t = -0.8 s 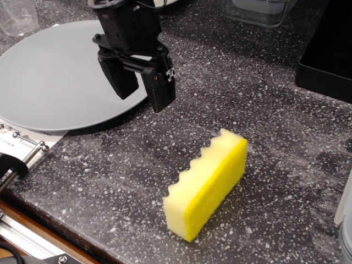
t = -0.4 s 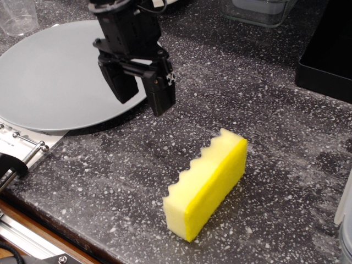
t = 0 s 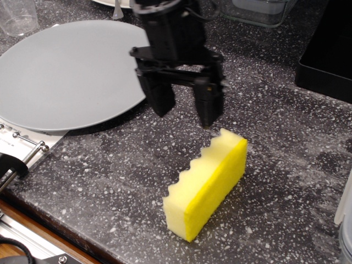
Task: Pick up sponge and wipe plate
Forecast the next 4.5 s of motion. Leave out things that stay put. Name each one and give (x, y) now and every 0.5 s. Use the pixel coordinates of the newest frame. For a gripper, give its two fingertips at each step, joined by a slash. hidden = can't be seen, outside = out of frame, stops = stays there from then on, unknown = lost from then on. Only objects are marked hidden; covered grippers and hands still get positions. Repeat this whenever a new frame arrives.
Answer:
yellow sponge: (206, 184) (206, 184) (201, 179) (181, 132) (141, 95) (107, 76) (107, 82) (110, 71) (96, 62) (85, 57)
large gray plate: (76, 75) (76, 75) (76, 75) (76, 75) (76, 75) (76, 75) (76, 74) (78, 70) (76, 68) (73, 67)
black robot gripper: (166, 113)/(208, 124) (180, 150)/(222, 172) (184, 168)/(214, 184) (169, 125)/(190, 135) (131, 87)/(148, 95) (98, 69)/(112, 76) (98, 75)/(112, 82) (99, 64)/(113, 71) (85, 54)/(98, 61) (73, 50)/(86, 56)

